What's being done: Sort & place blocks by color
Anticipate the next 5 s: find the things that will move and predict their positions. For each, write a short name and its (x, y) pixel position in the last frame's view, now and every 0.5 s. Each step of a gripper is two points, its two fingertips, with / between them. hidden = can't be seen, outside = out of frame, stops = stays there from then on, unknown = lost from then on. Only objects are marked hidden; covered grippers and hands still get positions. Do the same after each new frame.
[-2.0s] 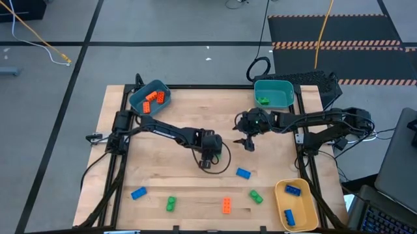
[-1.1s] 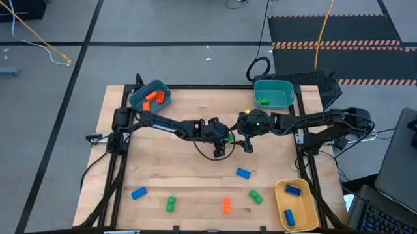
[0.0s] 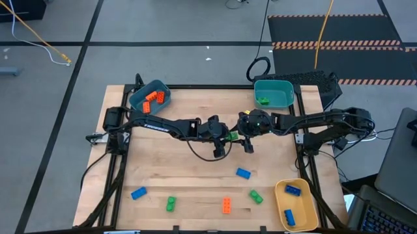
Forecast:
green block: (232, 136) (234, 129) (243, 110) (260, 90) hidden hidden hidden hidden hidden (276, 95) (276, 95)
robot's left gripper: (229, 135)/(230, 141) (227, 132)/(229, 139) (224, 109)/(228, 118) (220, 106)/(224, 114) (221, 109)/(226, 118) (221, 111)/(225, 120) (220, 113)/(224, 121) (219, 113)/(223, 122) (223, 116)/(226, 126) (219, 140)/(220, 150) (207, 156)/(209, 166)
robot's right gripper: (229, 141)/(228, 132) (230, 137)/(229, 131) (242, 111)/(245, 106) (261, 93)/(265, 90) (270, 93)/(275, 90) (272, 94)/(278, 89) (269, 95)/(278, 88) (253, 102)/(260, 95) (244, 113)/(248, 103) (240, 131)/(241, 121) (244, 149)/(244, 138)

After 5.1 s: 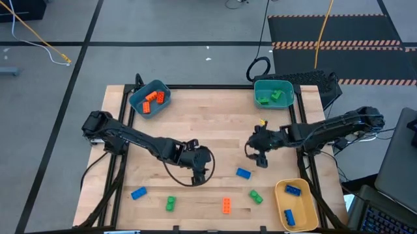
blue block: (243, 174) (243, 174) (243, 174) hidden (239, 174) (239, 174) (240, 172) (246, 169) (265, 180) (283, 191) (291, 193)
robot's left gripper: (207, 158)/(209, 169) (202, 163)/(204, 174) (194, 165)/(196, 175) stops
robot's right gripper: (246, 156)/(245, 145) (246, 173)/(245, 161) (246, 173)/(248, 162) (245, 177)/(248, 165) (245, 177)/(248, 165) (239, 180)/(241, 167) (239, 175)/(240, 167) (245, 173)/(245, 169) (263, 181)/(263, 178) (289, 195)/(290, 192) (294, 196)/(296, 188)

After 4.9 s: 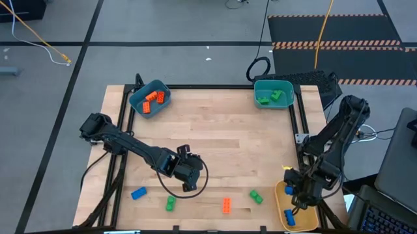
blue block: (291, 191) (290, 199) (289, 205) stops
robot's left gripper: (197, 163)/(198, 173) (195, 163)/(197, 173) (184, 169)/(185, 179) (193, 170)/(194, 180) (197, 160)/(199, 170) (197, 160)/(199, 170) (197, 161)/(199, 171) (196, 161)/(198, 171) stops
robot's right gripper: (294, 195)/(295, 190) (293, 198)/(296, 186) (291, 197)/(294, 186) (271, 194)/(273, 183) (261, 198)/(263, 188) (255, 198)/(257, 187) (254, 194)/(256, 184) (254, 176)/(257, 166) (253, 152)/(255, 143) (269, 158)/(272, 150) (265, 157)/(270, 150)

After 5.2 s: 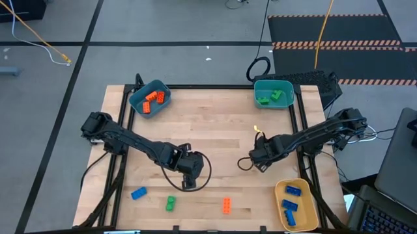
robot's right gripper: (267, 158)/(272, 152) (264, 160)/(270, 154) (263, 158)/(268, 152) (262, 157)/(266, 150) (258, 154)/(263, 146) (261, 150)/(262, 146) (258, 121)/(260, 118) (265, 95)/(267, 93) (269, 88)/(272, 86) (266, 88)/(273, 83) (261, 89)/(270, 83)

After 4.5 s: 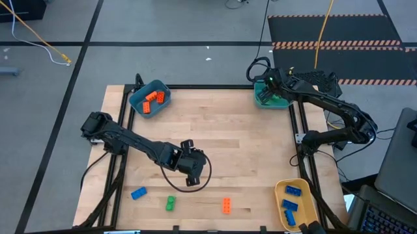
blue block: (139, 193) (139, 193) (139, 193) (139, 193) (139, 193) (139, 193) hidden hidden hidden (164, 166) (190, 149)
robot's left gripper: (200, 157)/(202, 168) (200, 158)/(202, 168) (205, 158)/(207, 169) (215, 162)/(217, 173) (195, 174)/(199, 184) (167, 194)/(173, 202) (141, 196)/(147, 205) (132, 193)/(138, 202) (136, 192)/(142, 200) (151, 175)/(155, 179) (192, 137)/(195, 142)
robot's right gripper: (266, 88)/(273, 83) (261, 89)/(270, 83) (247, 95)/(254, 88) (230, 125)/(233, 115) (232, 156)/(232, 144) (233, 157)/(233, 145) (233, 157)/(232, 145) (233, 157)/(232, 145) (232, 156)/(232, 145) (229, 150)/(228, 138) (226, 135)/(227, 122)

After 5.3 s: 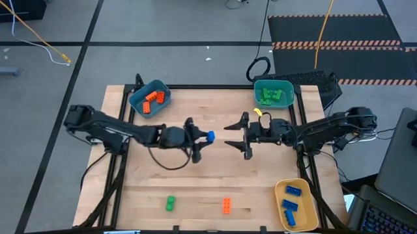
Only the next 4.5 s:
blue block: (210, 136) (216, 140) (218, 141) (219, 141) (225, 145) (235, 150) (254, 169) (274, 187) (288, 192) (285, 194)
robot's left gripper: (210, 136)/(212, 142) (218, 139)/(219, 145) (219, 141)/(219, 147) (221, 142)/(221, 148) (221, 140)/(221, 147) (216, 129)/(219, 146) (213, 121)/(216, 135) (211, 123)/(215, 136) (207, 137)/(210, 150) (207, 141)/(209, 154)
robot's right gripper: (225, 141)/(224, 129) (219, 147)/(219, 135) (217, 146)/(217, 134) (217, 145)/(217, 134) (217, 144)/(217, 137) (226, 148)/(226, 141) (253, 174)/(250, 168) (272, 192)/(270, 187) (285, 193)/(285, 188) (287, 195)/(288, 185)

